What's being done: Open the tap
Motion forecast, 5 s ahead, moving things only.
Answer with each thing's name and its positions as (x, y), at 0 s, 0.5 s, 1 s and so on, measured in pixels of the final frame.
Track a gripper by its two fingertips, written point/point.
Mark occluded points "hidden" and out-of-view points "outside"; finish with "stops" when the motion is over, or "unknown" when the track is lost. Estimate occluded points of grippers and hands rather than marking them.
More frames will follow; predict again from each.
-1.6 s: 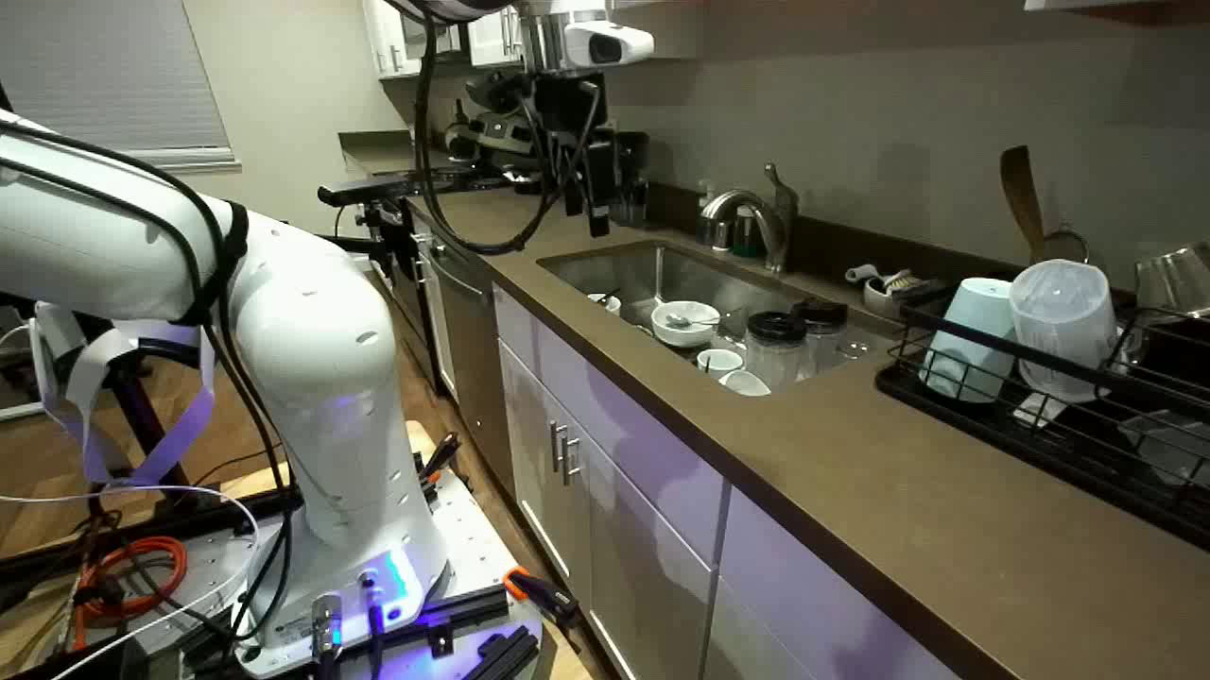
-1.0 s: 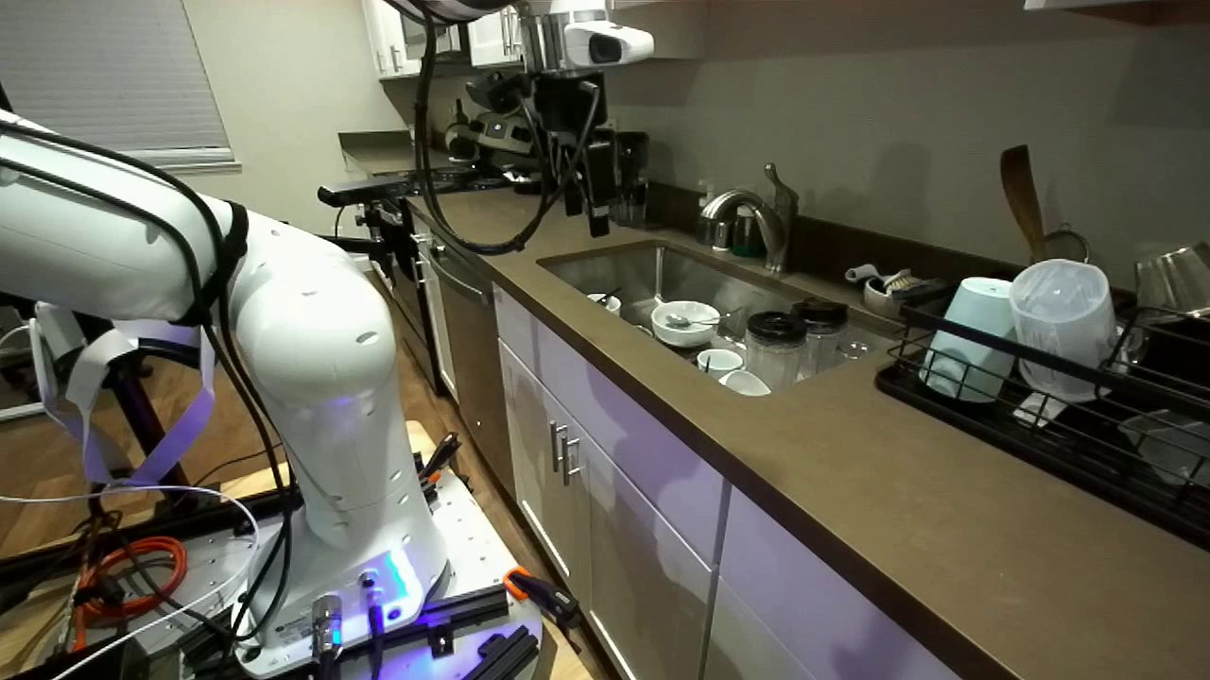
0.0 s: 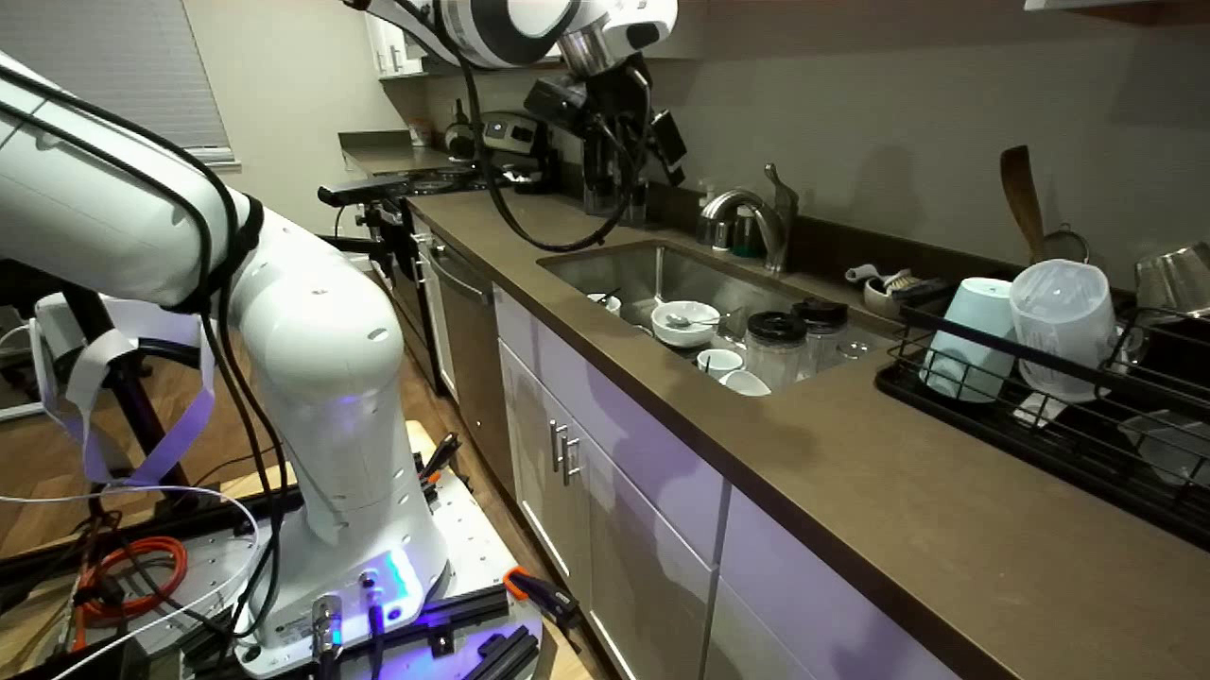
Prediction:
gripper: (677, 182)/(644, 165) (695, 162)/(658, 144) (688, 159)/(649, 143) (699, 147)/(659, 131) (719, 141)/(679, 129) (746, 135)/(705, 125) (744, 133)/(703, 124) (752, 105)/(710, 98) (741, 134)/(708, 128) (732, 141)/(719, 139) (738, 152)/(726, 150)

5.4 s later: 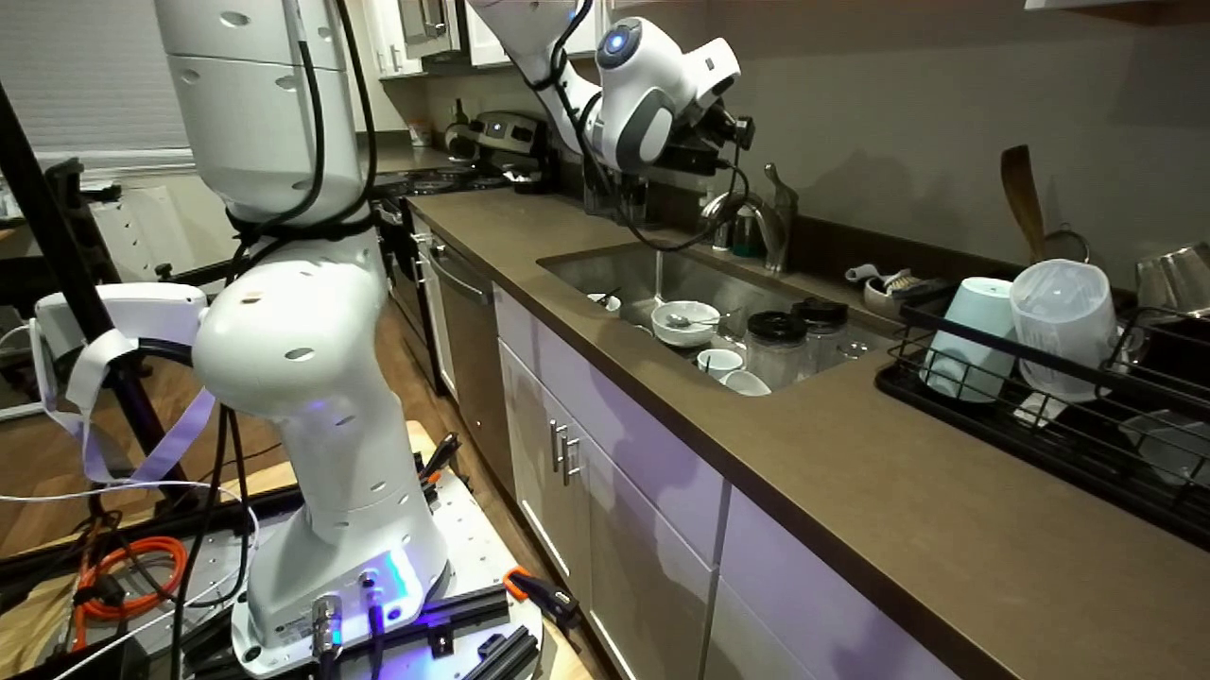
gripper: (746, 145)/(724, 141) (778, 123)/(735, 122) (776, 157)/(736, 155) (761, 160)/(742, 160) (755, 172)/(755, 172) (758, 176)/(757, 176) (766, 167)/(764, 167) (766, 166)/(764, 166) (766, 166)/(765, 166) (768, 163)/(767, 163) (783, 149)/(781, 149)

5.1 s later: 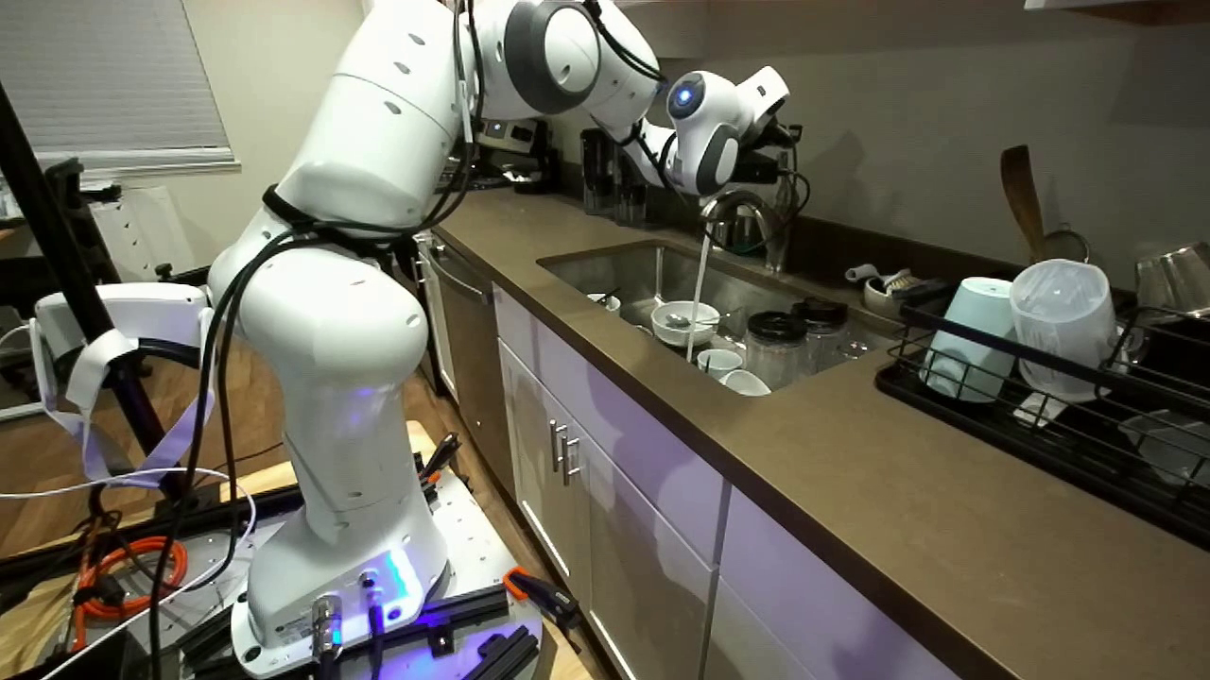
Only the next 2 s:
gripper: (790, 142)/(788, 142) (801, 142)/(799, 142) (806, 122)/(805, 122) (803, 114)/(802, 114) (788, 123)/(786, 122)

